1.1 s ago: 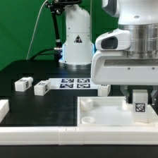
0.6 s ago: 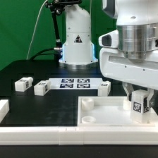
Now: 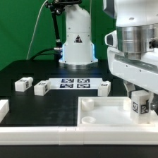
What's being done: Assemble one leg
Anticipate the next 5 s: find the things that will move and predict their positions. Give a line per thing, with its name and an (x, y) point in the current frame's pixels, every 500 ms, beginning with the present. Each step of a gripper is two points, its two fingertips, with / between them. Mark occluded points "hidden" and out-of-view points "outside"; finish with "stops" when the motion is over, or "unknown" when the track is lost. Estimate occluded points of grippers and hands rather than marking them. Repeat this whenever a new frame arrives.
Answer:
gripper: (138, 101)/(146, 105) (131, 99)/(157, 105) (127, 101)/outside (124, 104)/(153, 101) (132, 103)/(145, 102) (133, 102)/(147, 103) (135, 101)/(146, 104) (140, 100)/(145, 104) (136, 97)/(149, 106) (129, 99)/outside (124, 101)/(156, 102)

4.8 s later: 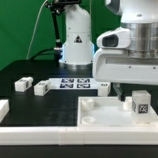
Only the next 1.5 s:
white table leg with tags: (141, 107) (136, 107) (131, 107) (126, 107)
white square tabletop: (117, 114) (112, 113) (108, 112) (103, 110)
gripper: (127, 100)/(157, 103) (130, 102)/(149, 101) (132, 102)/(146, 102) (122, 100)/(134, 103)

